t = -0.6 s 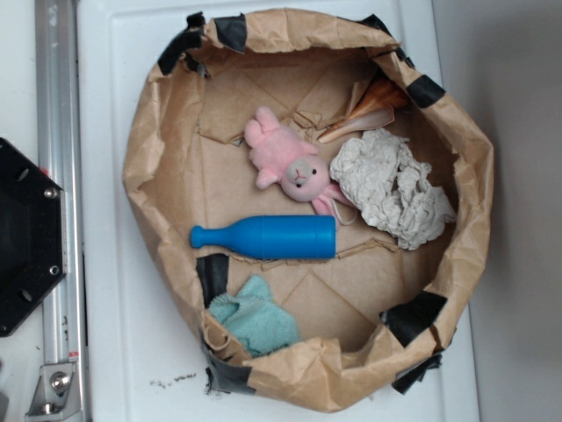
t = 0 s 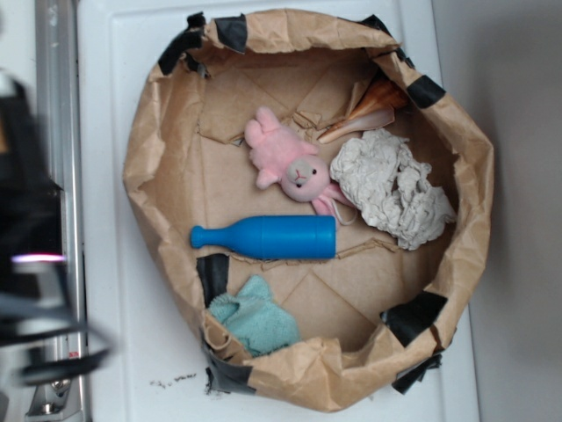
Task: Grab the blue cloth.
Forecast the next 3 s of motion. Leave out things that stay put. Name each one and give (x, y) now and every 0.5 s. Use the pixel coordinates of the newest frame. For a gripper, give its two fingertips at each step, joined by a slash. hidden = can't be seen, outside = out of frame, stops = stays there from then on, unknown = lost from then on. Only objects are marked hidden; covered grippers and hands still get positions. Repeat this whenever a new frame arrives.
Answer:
light blue cloth: (255, 317) (255, 317) (255, 317) (255, 317) (255, 317) (246, 315) (259, 288)
blue plastic bottle: (270, 237) (270, 237) (270, 237) (270, 237) (270, 237) (270, 222) (270, 219)
black robot gripper: (39, 258)/(39, 327) (117, 247)/(131, 310) (196, 236)/(222, 293) (252, 235)/(287, 286) (219, 275)/(243, 325) (216, 291)/(233, 319) (248, 255)/(258, 275)

